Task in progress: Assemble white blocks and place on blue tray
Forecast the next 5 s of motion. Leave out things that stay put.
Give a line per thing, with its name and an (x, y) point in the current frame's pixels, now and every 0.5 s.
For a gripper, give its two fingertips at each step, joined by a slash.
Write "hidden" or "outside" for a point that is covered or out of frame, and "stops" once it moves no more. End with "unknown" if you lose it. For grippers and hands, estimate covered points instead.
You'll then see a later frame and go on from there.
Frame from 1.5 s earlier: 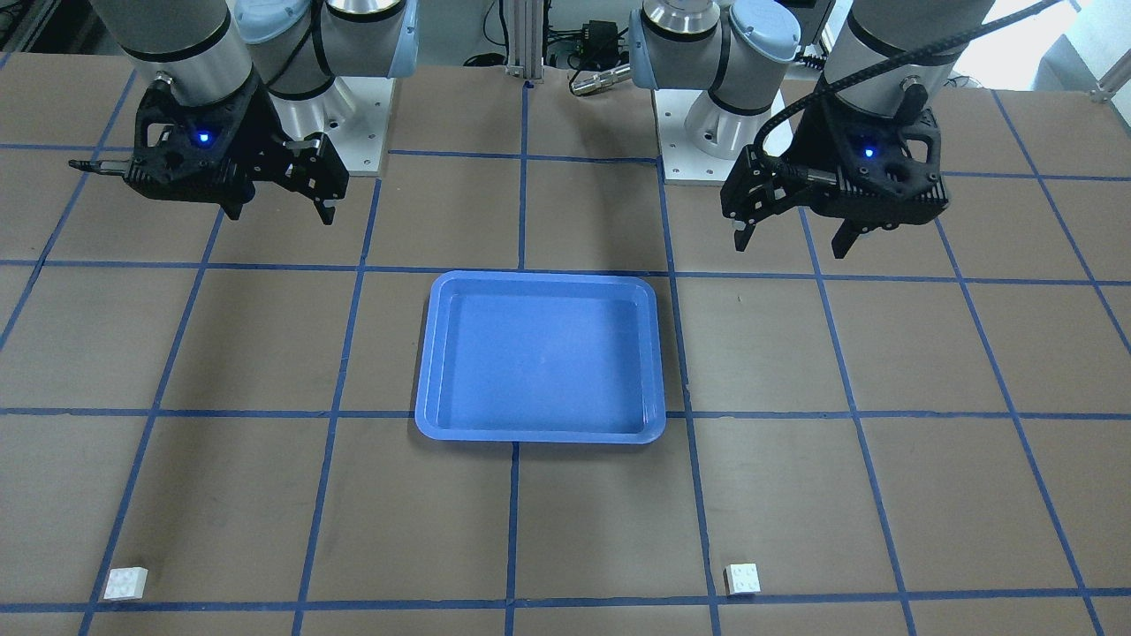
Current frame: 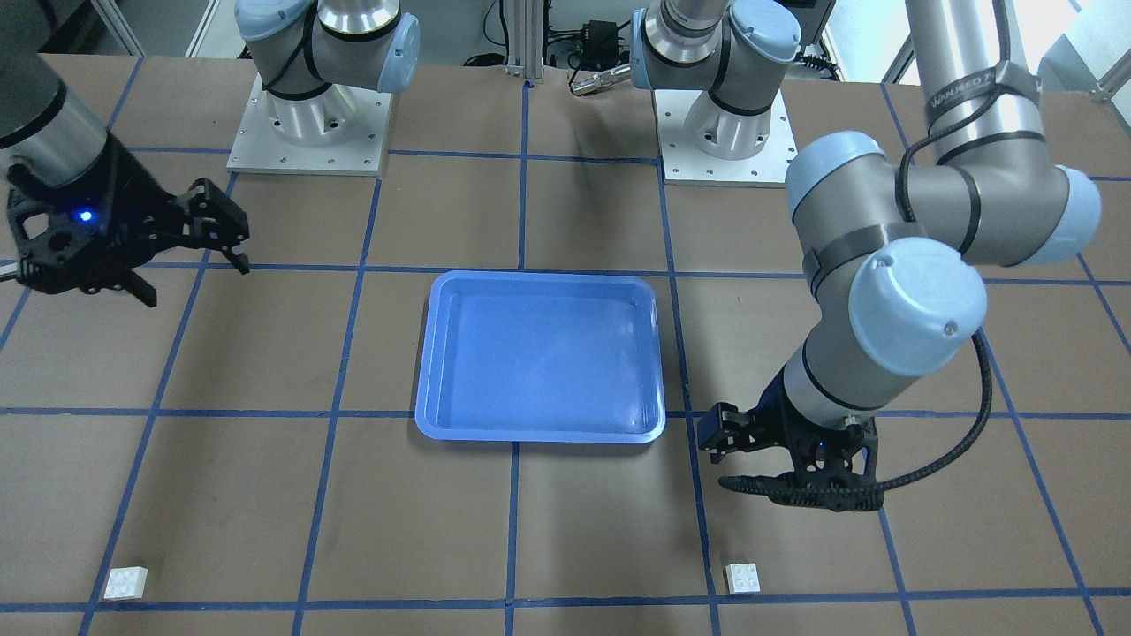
white block: (742, 578) (742, 578) (742, 578) (742, 578) hidden hidden hidden (684, 472) hidden hidden hidden
robot's left gripper: (796, 455)/(718, 450) (778, 521)/(705, 517) (766, 549)/(698, 550) (769, 573)/(704, 569) (762, 581)/(714, 578) (762, 579)/(735, 577) (758, 553)/(731, 551) (723, 500)/(696, 498) (663, 430)/(636, 429) (615, 370)/(589, 370) (571, 352)/(548, 353)
robot's right gripper: (245, 270)/(160, 298) (134, 338)/(60, 399) (97, 388)/(41, 459) (87, 425)/(34, 499) (85, 473)/(44, 548) (73, 514)/(34, 590) (94, 531)/(67, 606) (107, 535)/(86, 610) (119, 538)/(100, 612) (125, 540)/(105, 612) (127, 551)/(113, 602)

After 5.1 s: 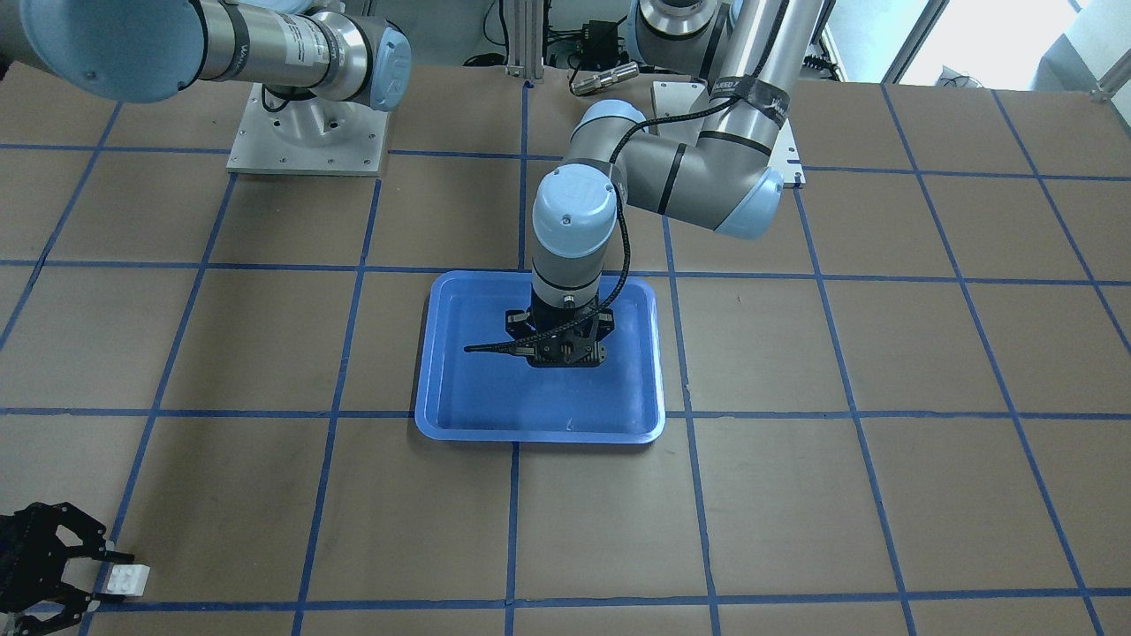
white block: (127, 579) (152, 553) (177, 526) (256, 478) (337, 425) (403, 373) (445, 349) (479, 349) (496, 355) (514, 362) (522, 360)
robot's left gripper: (569, 353)/(545, 353) (567, 355)/(543, 355) (566, 356)/(543, 357) (573, 356)/(536, 358) (600, 366)/(552, 367) (640, 369)/(593, 370) (652, 367)/(607, 367) (637, 365)/(612, 364) (618, 359)/(606, 359) (611, 354)/(599, 353) (610, 353)/(598, 353)
robot's right gripper: (127, 555)/(115, 598) (125, 560)/(117, 590) (159, 516)/(152, 547) (252, 464)/(249, 495) (339, 409)/(333, 437) (398, 358)/(393, 383) (449, 335)/(448, 359) (476, 342)/(476, 364) (496, 347)/(498, 368) (509, 353)/(510, 374) (516, 353)/(517, 374)

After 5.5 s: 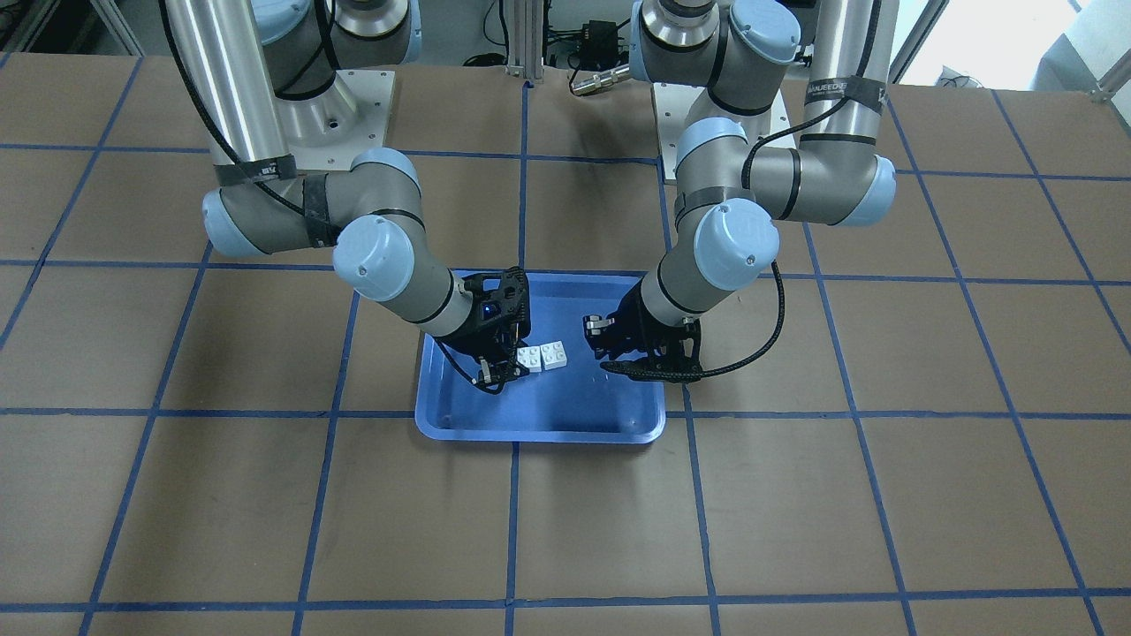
robot's left gripper: (609, 353)/(597, 353) (608, 353)/(595, 352) (607, 352)/(595, 352) (607, 352)/(595, 352) (607, 352)/(595, 352) (599, 351)/(587, 350) (596, 349)/(584, 348) (585, 351)/(577, 351) (582, 352)/(576, 351) stops
robot's right gripper: (521, 350)/(522, 370) (523, 347)/(524, 368) (522, 345)/(523, 367) (522, 343)/(520, 367) (526, 337)/(523, 366) (525, 323)/(518, 377) (515, 317)/(499, 372) (487, 294)/(447, 346) (453, 283)/(386, 315) (394, 289)/(316, 298) (357, 284)/(277, 280)

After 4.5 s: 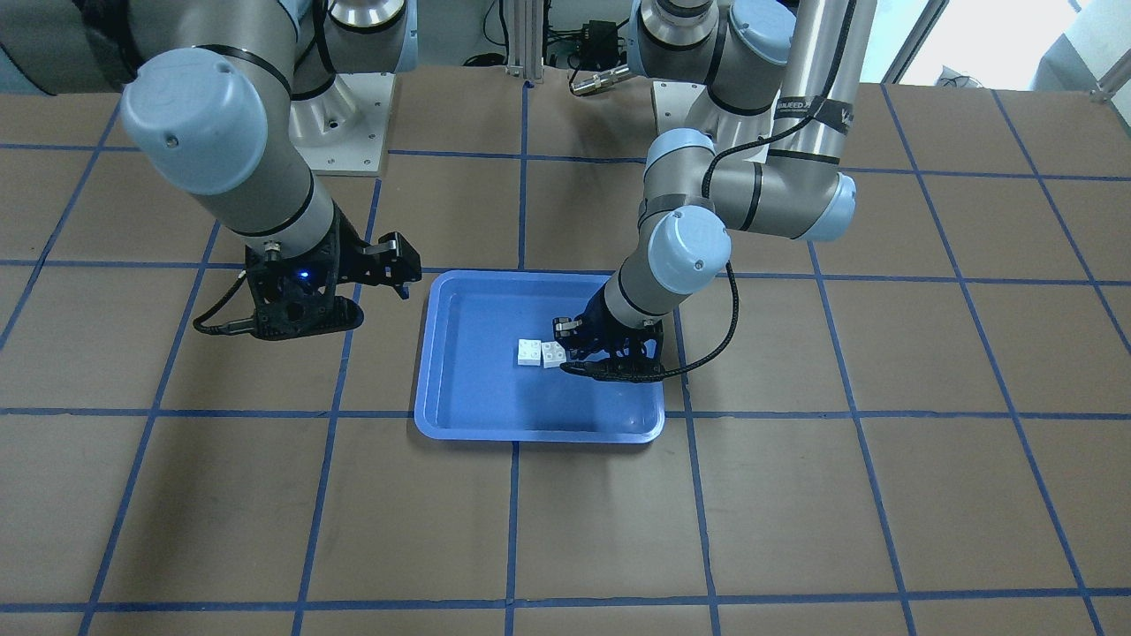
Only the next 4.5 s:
robot's left gripper: (577, 353)/(571, 353) (573, 352)/(567, 352) (569, 350)/(563, 350) (567, 350)/(561, 350) (587, 366)/(579, 366) (661, 358)/(648, 356) (729, 304)/(706, 301) (799, 260)/(720, 253) (832, 242)/(742, 237) (830, 237)/(742, 233)
robot's right gripper: (391, 288)/(313, 295) (353, 285)/(273, 281) (308, 292)/(227, 282) (295, 273)/(211, 261) (292, 231)/(206, 219) (294, 194)/(207, 182) (293, 182)/(206, 170) (296, 191)/(210, 179) stops

